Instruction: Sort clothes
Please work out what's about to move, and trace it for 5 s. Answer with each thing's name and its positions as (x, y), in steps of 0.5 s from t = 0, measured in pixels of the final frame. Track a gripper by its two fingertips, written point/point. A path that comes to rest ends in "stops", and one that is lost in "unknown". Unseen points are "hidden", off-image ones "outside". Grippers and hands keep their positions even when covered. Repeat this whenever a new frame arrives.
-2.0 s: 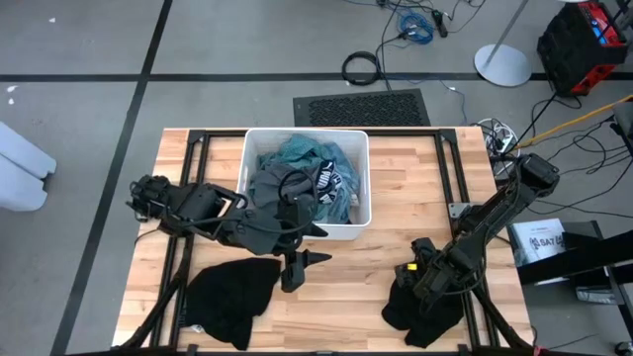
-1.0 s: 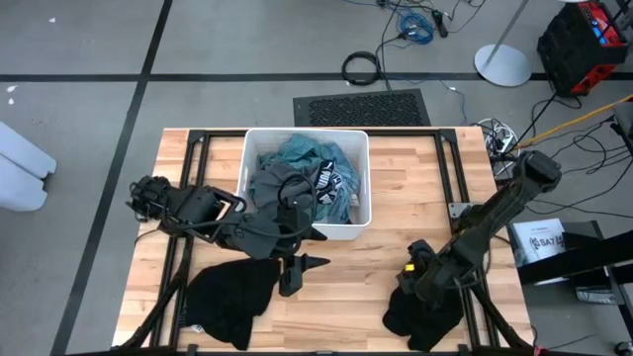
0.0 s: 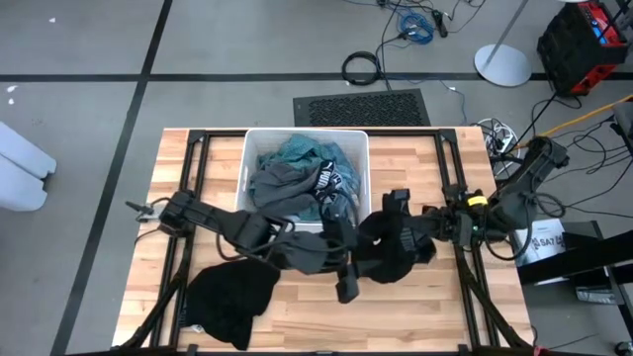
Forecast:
black garment: (394, 247) (394, 247) (394, 247) (390, 251) (385, 257) (348, 214) (290, 138) (293, 170) (297, 179) (306, 189) (310, 194)
robot's left gripper: (374, 238)/(380, 260) (388, 231)/(398, 250) (396, 230)/(406, 243) (401, 241)/(401, 242) (397, 252)/(397, 252) (345, 159)/(345, 159) (297, 115)/(298, 116) (310, 154)/(311, 155) (309, 172)/(309, 173) (320, 197)/(321, 197) (322, 201)/(326, 206)
robot's right gripper: (402, 221)/(402, 221) (391, 224)/(391, 224) (391, 226)/(391, 226) (393, 224)/(392, 223) (423, 200)/(419, 198) (434, 196)/(429, 193) (434, 197)/(429, 193) (432, 199)/(428, 196) (422, 212)/(418, 209) (419, 227)/(415, 225) (419, 227)/(415, 224)

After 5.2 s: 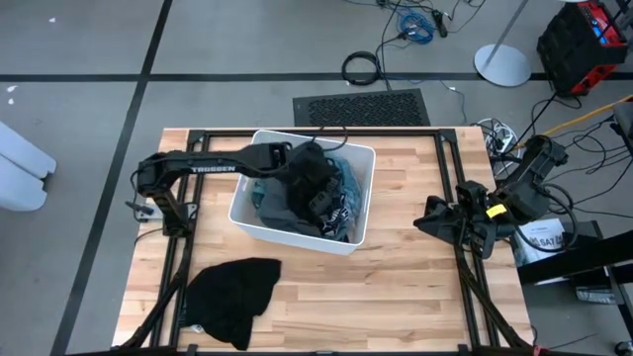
black garment with waistband: (230, 299) (230, 299) (230, 299) (230, 299) (230, 299) (230, 299) (230, 299) (230, 299) (238, 294) (246, 289) (249, 288)
robot's left gripper: (326, 195)/(331, 202) (316, 173)/(322, 180) (298, 205)/(298, 213) (280, 293)/(277, 306) (258, 323)/(256, 337) (226, 320)/(225, 334) (197, 338)/(201, 351) (195, 322)/(200, 333) (209, 321)/(210, 326) (246, 287)/(246, 287) (256, 276)/(256, 277)
robot's right gripper: (419, 227)/(415, 224) (420, 230)/(416, 227) (411, 227)/(408, 223) (388, 248)/(386, 243) (381, 258)/(380, 253) (381, 258)/(380, 253) (374, 251)/(373, 247) (363, 237)/(363, 233) (360, 228)/(359, 226) (360, 232)/(359, 229) (364, 253)/(362, 249)

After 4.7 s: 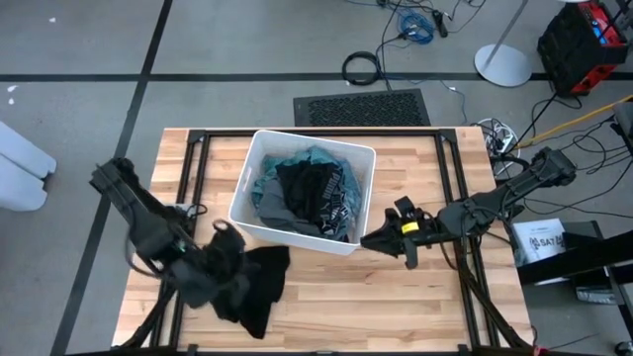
black garment with waistband: (249, 288) (249, 288) (249, 288) (249, 288) (250, 288) (259, 291) (275, 275) (289, 229) (300, 192) (310, 173) (315, 177)
robot's left gripper: (261, 269)/(261, 269) (253, 285)/(254, 292) (234, 290)/(239, 309) (220, 293)/(229, 308) (221, 292)/(230, 306) (241, 308)/(241, 308) (264, 275)/(264, 275) (259, 183)/(259, 183) (289, 135)/(289, 135) (309, 159)/(309, 159) (310, 187)/(310, 188)
robot's right gripper: (361, 243)/(360, 240) (365, 256)/(364, 252) (369, 264)/(367, 260) (369, 264)/(367, 260) (369, 265)/(368, 261) (369, 264)/(367, 260) (369, 264)/(367, 260) (369, 265)/(368, 261) (371, 268)/(369, 264) (374, 273)/(372, 269) (377, 276)/(376, 272)

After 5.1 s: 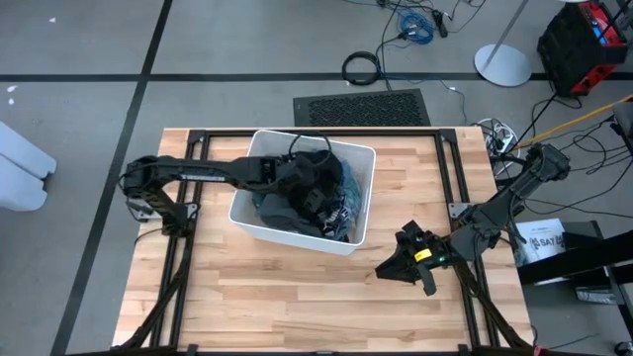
black garment: (307, 192) (313, 185) (312, 186) (312, 187) (312, 187) (312, 187) (312, 187) (314, 183) (321, 172) (328, 161) (327, 155)
black garment with waistband: (315, 178) (316, 170) (314, 168) (313, 166) (313, 166) (313, 166) (313, 166) (314, 162) (317, 153) (320, 144) (322, 136)
white plastic bin: (303, 192) (303, 192) (303, 192) (303, 192) (303, 192) (303, 192) (303, 192) (306, 188) (314, 180) (321, 171) (322, 164)
robot's left gripper: (312, 188)/(312, 188) (321, 168)/(321, 168) (322, 178)/(329, 181) (277, 148)/(286, 155) (239, 130)/(251, 132) (241, 148)/(251, 152) (249, 151)/(259, 154) (250, 160)/(260, 161) (255, 157)/(256, 157) (262, 152)/(264, 152) (263, 141)/(265, 140)
robot's right gripper: (377, 276)/(376, 272) (378, 277)/(376, 273) (378, 277)/(376, 273) (380, 280)/(378, 276) (383, 296)/(381, 292) (379, 305)/(377, 301) (379, 304)/(377, 300) (379, 304)/(377, 300) (379, 306)/(378, 302) (381, 308)/(380, 304) (384, 311)/(382, 307)

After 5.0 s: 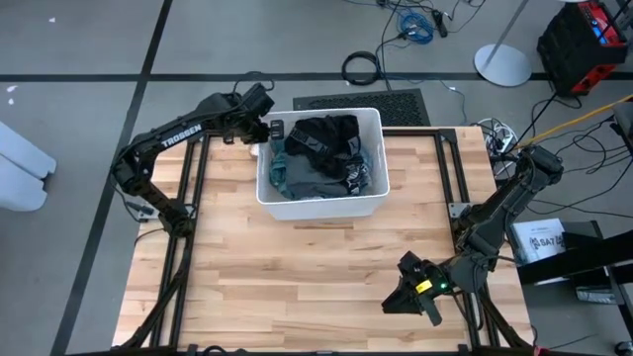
robot's left gripper: (263, 141)/(265, 140) (265, 139)/(268, 139) (256, 128)/(267, 128) (251, 115)/(261, 115) (263, 143)/(271, 147) (267, 159)/(275, 170) (281, 196)/(282, 210) (254, 188)/(252, 201) (249, 208)/(245, 221) (244, 210)/(241, 221) (249, 213)/(246, 224)
robot's right gripper: (384, 311)/(382, 307) (384, 311)/(382, 307) (383, 309)/(382, 305) (368, 284)/(365, 280) (369, 237)/(365, 233) (395, 211)/(393, 207) (408, 202)/(407, 198) (408, 208)/(406, 204) (397, 201)/(398, 199) (397, 204)/(397, 201) (391, 215)/(390, 212)

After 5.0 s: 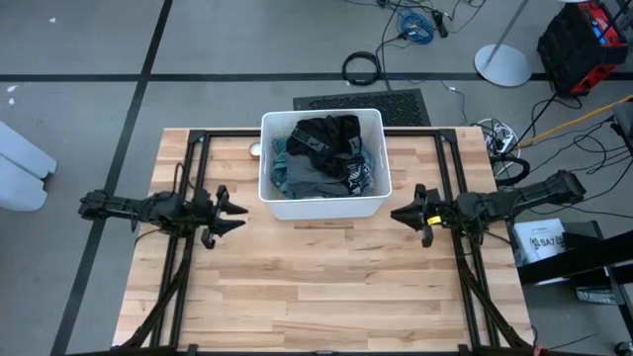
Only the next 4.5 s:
robot's right gripper: (391, 215)/(390, 212) (391, 228)/(391, 226) (396, 225)/(395, 223) (401, 229)/(400, 226) (403, 237)/(402, 234) (403, 237)/(402, 234) (410, 247)/(408, 244) stops

